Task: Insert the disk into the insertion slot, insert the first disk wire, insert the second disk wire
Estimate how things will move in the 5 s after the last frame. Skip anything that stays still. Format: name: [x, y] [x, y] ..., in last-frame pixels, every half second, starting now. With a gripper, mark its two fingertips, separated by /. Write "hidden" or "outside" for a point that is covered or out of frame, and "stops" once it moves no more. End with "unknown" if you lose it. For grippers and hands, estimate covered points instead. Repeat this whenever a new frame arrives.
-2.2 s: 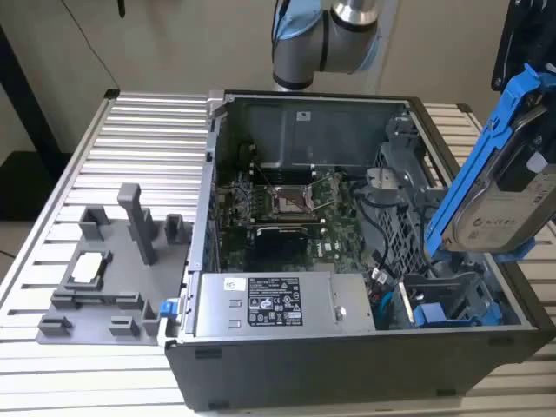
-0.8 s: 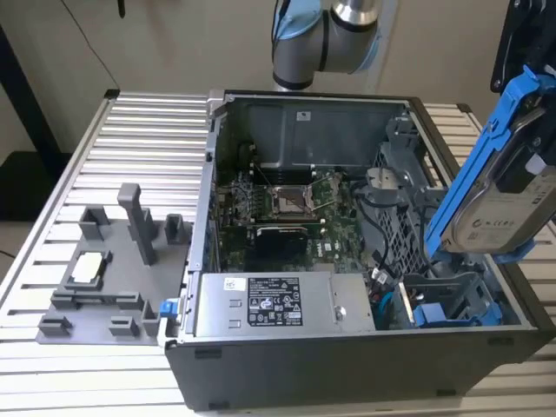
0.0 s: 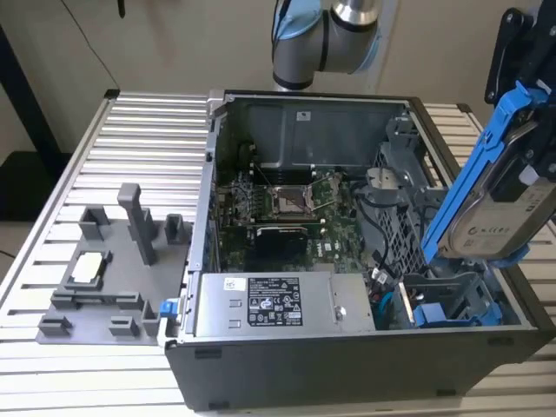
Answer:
hard disk in blue caddy: [512, 182] [508, 187] [505, 192] [502, 198] [498, 204] [493, 213] [488, 222] [485, 229] [481, 236] [477, 242] [476, 246]
black two-finger gripper: [502, 197]/[496, 183] [498, 202]/[492, 188] [494, 207]/[488, 193] [490, 212]/[484, 199] [486, 219]/[480, 205] [481, 228]/[475, 214] [477, 237]/[471, 223] [474, 244]/[468, 230] [471, 250]/[465, 236] [469, 256]/[463, 242] [467, 260]/[460, 246]

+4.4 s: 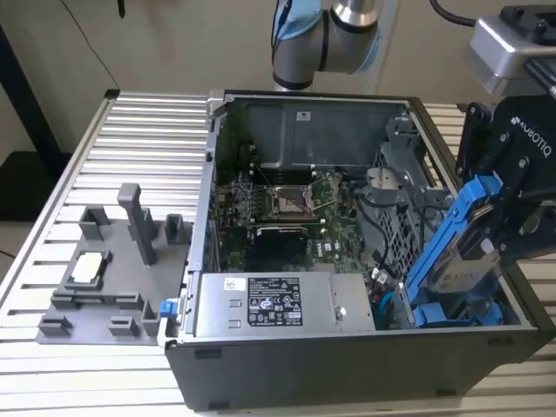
hard disk in blue caddy: [478, 242] [476, 245] [474, 249] [472, 253] [469, 259] [466, 264] [465, 265] [463, 268] [447, 288] [436, 301] [436, 301]
black two-finger gripper: [469, 255]/[463, 242] [467, 259]/[461, 246] [465, 263]/[459, 249] [462, 268]/[456, 254] [458, 274]/[452, 260] [454, 279]/[448, 265] [453, 280]/[447, 266] [453, 282]/[445, 263] [455, 286]/[440, 255] [460, 283]/[441, 246] [468, 270]/[450, 232]

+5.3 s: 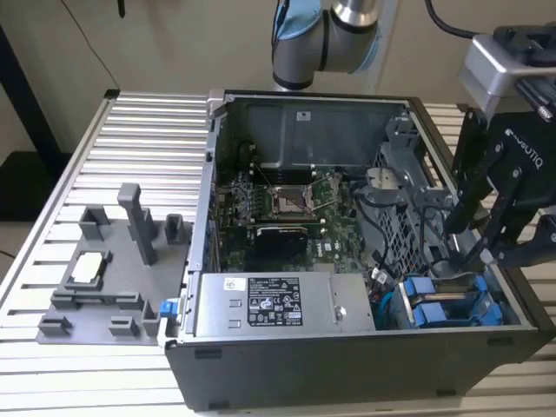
black two-finger gripper: [471, 267]/[453, 228] [479, 267]/[460, 227] [488, 264]/[468, 225] [497, 260]/[475, 223] [496, 254]/[475, 218] [494, 247]/[475, 213] [493, 241]/[473, 208] stops

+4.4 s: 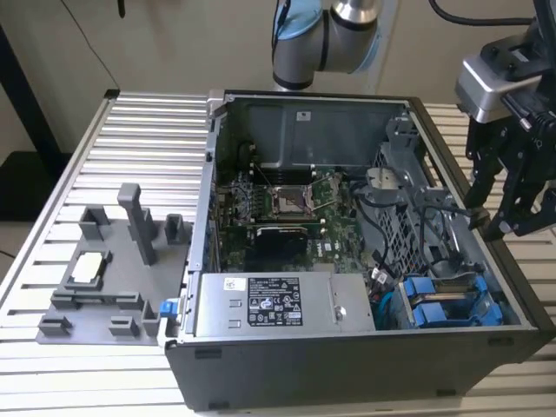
black two-finger gripper: [491, 237]/[472, 205] [491, 237]/[472, 205] [491, 237]/[472, 204] [492, 237]/[473, 204] [490, 235]/[474, 207] [489, 233]/[475, 209] [487, 231]/[475, 211] [486, 230]/[476, 213] [484, 229]/[476, 215] stops

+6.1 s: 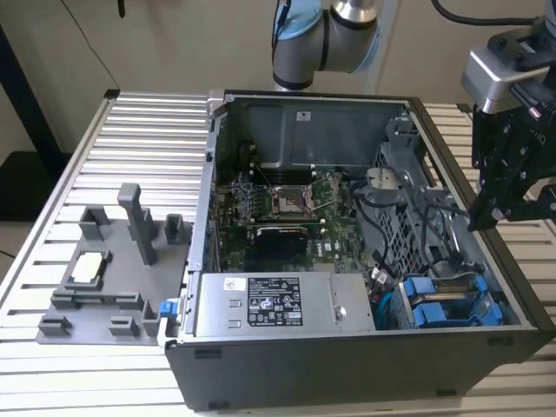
black disk wire with connector: [444, 222] [442, 224] [441, 226] [439, 228] [438, 230] [438, 233] [438, 236] [438, 238] [438, 240] stops
black two-finger gripper: [481, 227]/[477, 218] [478, 231]/[474, 222] [475, 234]/[471, 226] [471, 238]/[468, 230] [468, 243]/[465, 234] [467, 249]/[463, 240] [465, 255]/[461, 247] [463, 261]/[460, 253] [462, 266]/[459, 258] [462, 269]/[459, 261] [463, 272]/[459, 264]

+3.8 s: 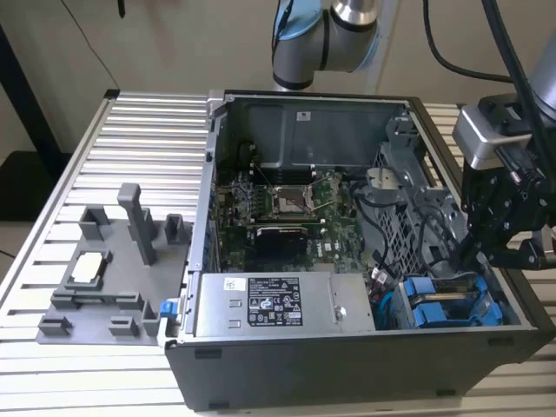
black two-finger gripper: [462, 265]/[459, 256] [462, 268]/[459, 259] [463, 271]/[459, 262] [463, 274]/[459, 265] [463, 277]/[460, 268] [463, 278]/[459, 269] [462, 279]/[459, 270] stops

